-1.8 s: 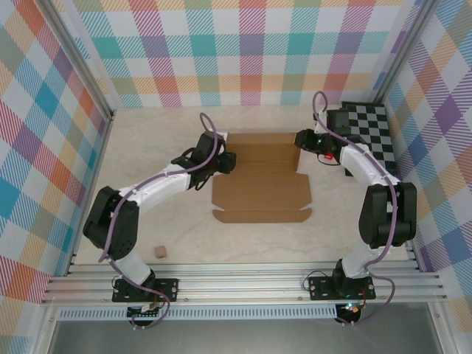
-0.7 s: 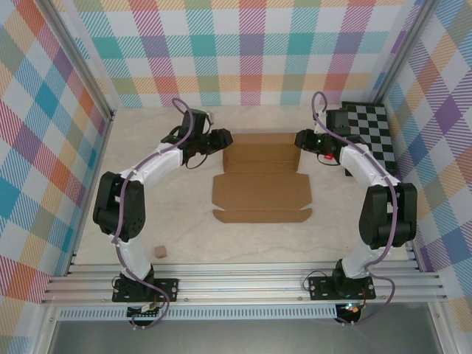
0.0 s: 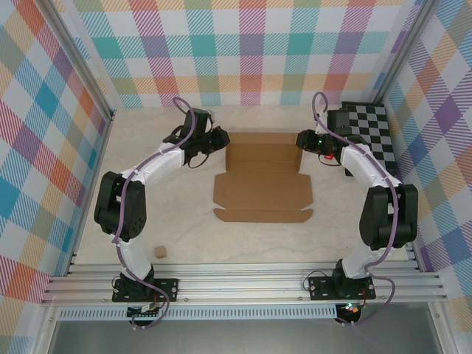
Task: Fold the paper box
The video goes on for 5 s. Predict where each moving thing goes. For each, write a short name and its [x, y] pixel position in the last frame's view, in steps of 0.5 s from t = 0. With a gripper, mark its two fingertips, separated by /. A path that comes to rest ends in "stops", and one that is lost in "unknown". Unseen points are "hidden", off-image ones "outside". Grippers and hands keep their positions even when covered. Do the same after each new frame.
brown cardboard box: [263, 178] [263, 178] [263, 178] [263, 178] [263, 178] [261, 180] [260, 180] [271, 170] [282, 161] [285, 158] [285, 156]
robot's left gripper: [226, 141]/[229, 140] [225, 142]/[228, 141] [224, 142]/[226, 141] [223, 143]/[225, 142] [223, 143]/[225, 142] [224, 143]/[226, 143] [224, 143]/[226, 142] [197, 153]/[212, 148] [225, 194]/[239, 185] [235, 192]/[246, 182] [240, 180]/[242, 178]
robot's right gripper: [297, 141]/[304, 143] [297, 142]/[306, 145] [306, 144]/[316, 147] [311, 190]/[321, 195] [304, 195]/[313, 200] [302, 195]/[306, 198] [301, 197]/[301, 197] [306, 194]/[306, 194] stops

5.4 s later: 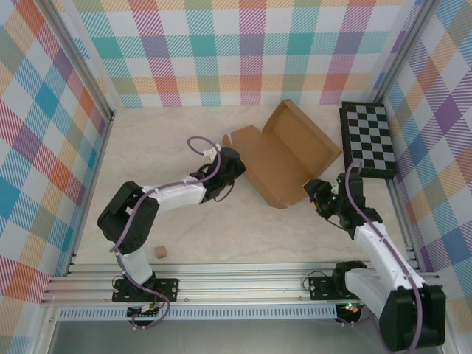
brown cardboard box: [285, 154] [248, 128] [233, 130] [233, 149] [234, 165] [242, 162] stops
robot's left gripper: [238, 162]/[238, 162] [221, 99]/[222, 99] [219, 122]/[219, 122] [219, 130]/[220, 130] [170, 142]/[190, 147] [166, 159]/[180, 159] [183, 158]/[196, 161] [196, 161]/[204, 163] [182, 153]/[193, 156] [195, 150]/[205, 154] [204, 156]/[207, 158]
robot's right gripper: [304, 187]/[310, 198] [299, 116]/[312, 114] [276, 120]/[281, 102] [261, 124]/[261, 122] [264, 133]/[264, 133] [285, 134]/[285, 134] [283, 135]/[283, 135] [283, 136]/[283, 136] [283, 138]/[283, 138] stops

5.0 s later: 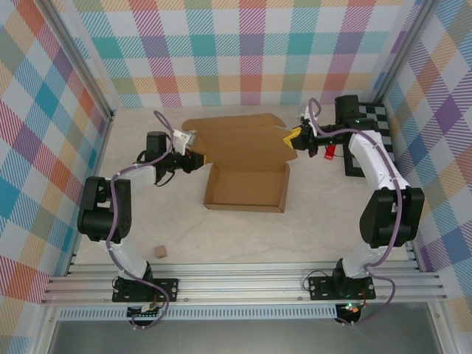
brown cardboard box: [242, 161] [239, 154] [247, 160] [251, 169] [249, 177] [249, 176] [249, 158] [252, 149] [249, 152] stops
robot's left gripper: [204, 156]/[207, 158] [204, 154]/[205, 154] [210, 159]/[211, 159] [213, 169]/[214, 169] [212, 177]/[213, 177] [211, 177]/[212, 177] [213, 157]/[214, 157] [216, 149]/[217, 149] [223, 171]/[228, 171] [189, 146]/[204, 146] [190, 113]/[205, 120]
robot's right gripper: [284, 140]/[284, 140] [280, 132]/[280, 132] [285, 139]/[285, 139] [288, 150]/[288, 150] [287, 161]/[287, 161] [287, 161]/[287, 161] [286, 140]/[286, 140] [288, 137]/[288, 137] [286, 148]/[286, 148] [287, 152]/[287, 152] [282, 158]/[282, 158]

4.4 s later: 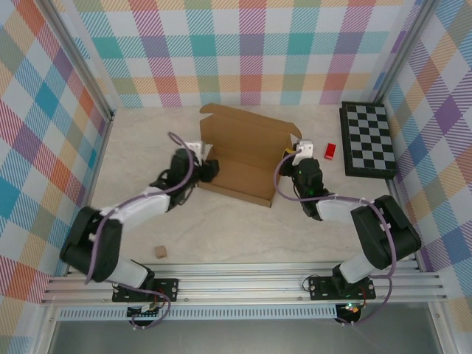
brown cardboard box: [246, 154] [247, 154] [247, 155] [248, 155] [243, 162] [243, 161] [249, 160] [257, 163] [260, 155] [261, 149] [263, 158]
robot's left gripper: [203, 162]/[216, 162] [187, 109]/[203, 115] [187, 119]/[200, 125] [188, 127]/[200, 137] [191, 129]/[201, 139] [197, 139]/[199, 141] [208, 139]/[208, 139] [218, 150]/[219, 150] [219, 154]/[220, 154] [222, 135]/[222, 135] [222, 146]/[223, 146]
robot's right gripper: [287, 151]/[287, 151] [284, 155]/[284, 155] [280, 154]/[280, 154] [288, 146]/[288, 146] [285, 146]/[285, 146] [285, 145]/[285, 145] [290, 134]/[290, 134] [296, 143]/[296, 143] [295, 149]/[295, 149] [291, 126]/[292, 126] [287, 146]/[294, 146]

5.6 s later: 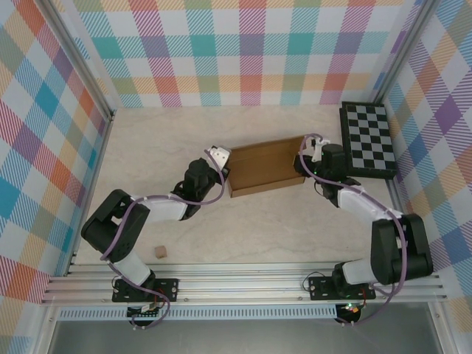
robot's left gripper: [225, 155]/[226, 156] [225, 155]/[226, 156] [226, 156]/[226, 156] [224, 159]/[230, 162] [208, 174]/[224, 178] [210, 158]/[228, 155] [222, 175]/[233, 172] [229, 176]/[238, 173] [218, 175]/[234, 170] [228, 175]/[241, 168] [229, 175]/[239, 169]
robot's right gripper: [296, 158]/[305, 159] [311, 135]/[324, 136] [294, 123]/[308, 123] [292, 144]/[304, 144] [292, 153]/[305, 154] [293, 155]/[306, 155] [293, 167]/[306, 168] [291, 167]/[304, 169] [288, 165]/[301, 166] stops

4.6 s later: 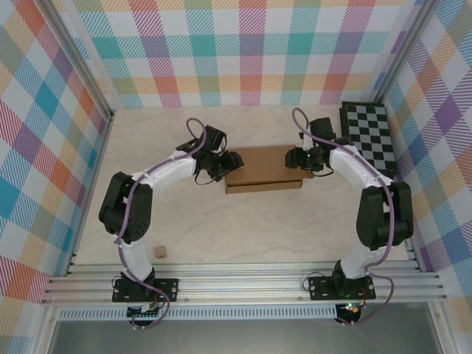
brown cardboard box: [264, 169] [263, 170] [258, 176] [258, 176] [258, 176] [258, 177] stops
robot's left gripper: [230, 174]/[242, 167] [226, 178]/[237, 173] [217, 186]/[229, 185] [210, 178]/[226, 177] [210, 195]/[229, 193] [219, 197]/[237, 192] [225, 199]/[240, 193] [226, 201]/[240, 194] [229, 198]/[244, 187] [224, 191]/[243, 184] [216, 198]/[238, 193]
robot's right gripper: [287, 163]/[300, 165] [286, 163]/[299, 165] [287, 171]/[300, 172] [290, 178]/[303, 180] [287, 182]/[303, 184] [284, 185]/[299, 188] [282, 189]/[297, 192] [284, 191]/[300, 192] [284, 189]/[300, 189] [285, 189]/[301, 189] [287, 181]/[306, 180]

